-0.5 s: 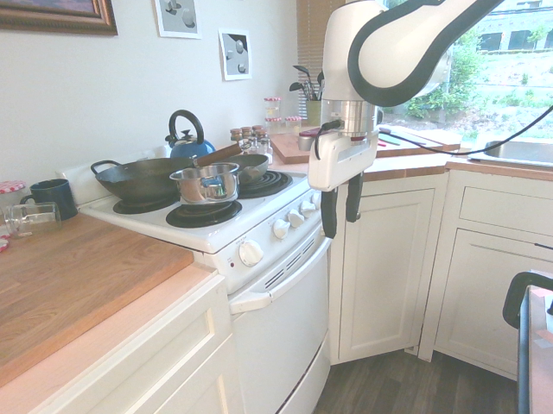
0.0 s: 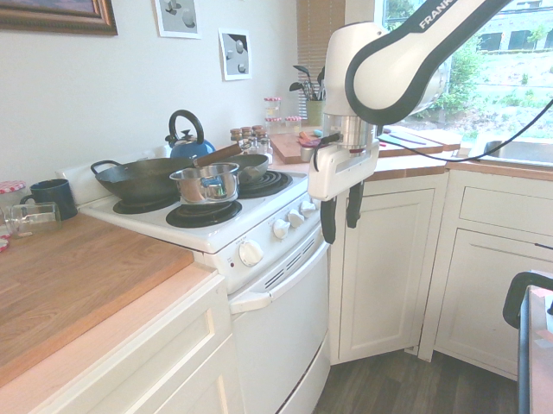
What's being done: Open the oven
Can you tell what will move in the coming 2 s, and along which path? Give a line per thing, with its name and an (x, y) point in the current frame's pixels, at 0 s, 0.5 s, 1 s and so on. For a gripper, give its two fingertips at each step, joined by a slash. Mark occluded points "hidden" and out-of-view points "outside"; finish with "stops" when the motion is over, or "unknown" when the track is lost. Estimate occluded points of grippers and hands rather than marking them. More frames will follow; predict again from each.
white robot gripper with black fingers: (330, 243)/(352, 228) (306, 254)/(327, 241) (294, 254)/(313, 241) (297, 271)/(314, 256) (300, 287)/(315, 270)

